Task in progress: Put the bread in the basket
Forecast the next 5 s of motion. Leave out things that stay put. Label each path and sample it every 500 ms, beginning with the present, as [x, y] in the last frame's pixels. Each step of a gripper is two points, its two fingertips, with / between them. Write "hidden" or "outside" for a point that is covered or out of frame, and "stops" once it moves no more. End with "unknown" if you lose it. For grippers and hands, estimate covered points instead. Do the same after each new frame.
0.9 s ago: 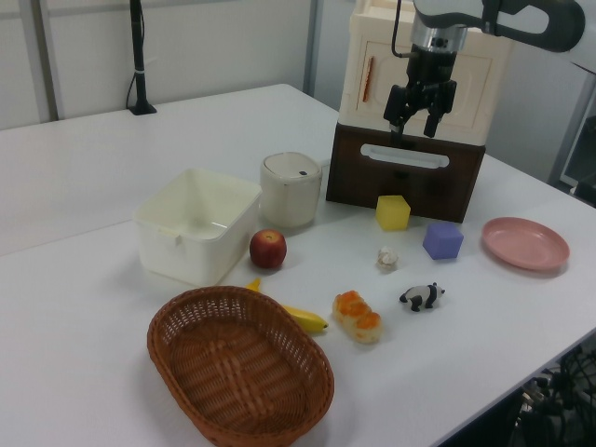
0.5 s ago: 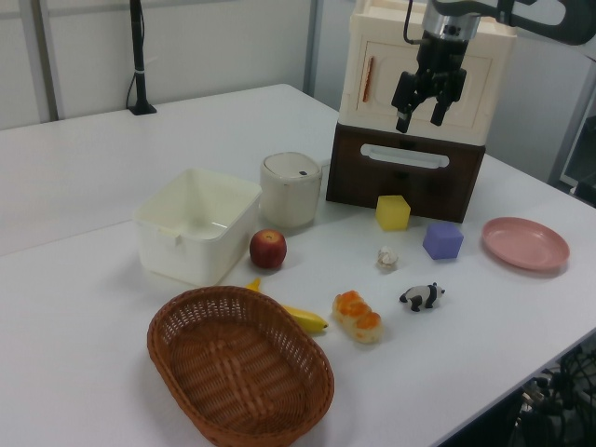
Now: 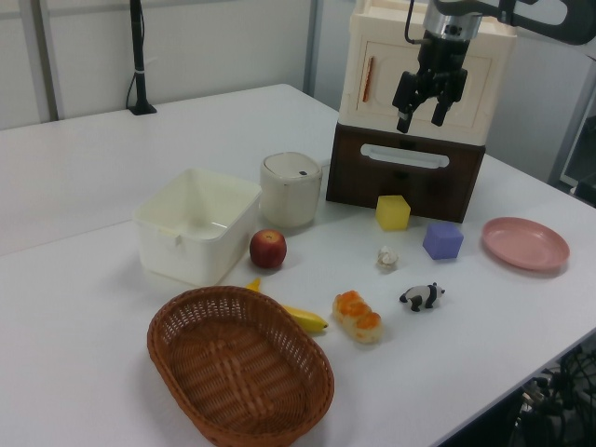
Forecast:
gripper: [435, 124]/[403, 131] [432, 136]/[401, 143] [400, 190]/[366, 199] [411, 238]/[378, 253] [400, 260]/[368, 276] [384, 280]/[352, 297] [376, 288]/[344, 305] [371, 294]/[340, 311] [369, 297]/[338, 314] [374, 299]/[344, 318] [374, 309]/[351, 324]

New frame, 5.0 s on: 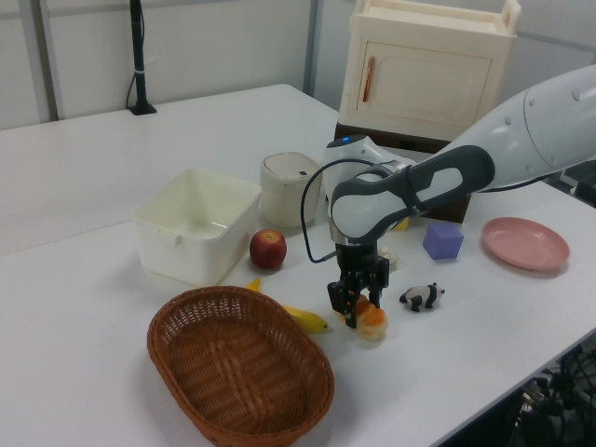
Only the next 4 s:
orange-topped bread roll: [361, 316] [358, 302] [342, 254] [308, 268] [265, 307] [260, 333] [257, 346] stops
gripper: [375, 309]/[350, 324] [361, 304]/[356, 307] [346, 254]/[342, 256] [312, 267]/[308, 269] [269, 304]/[264, 308] [266, 303]/[237, 332] [298, 251]/[263, 276] [392, 180]/[353, 194] [438, 149]/[399, 155]

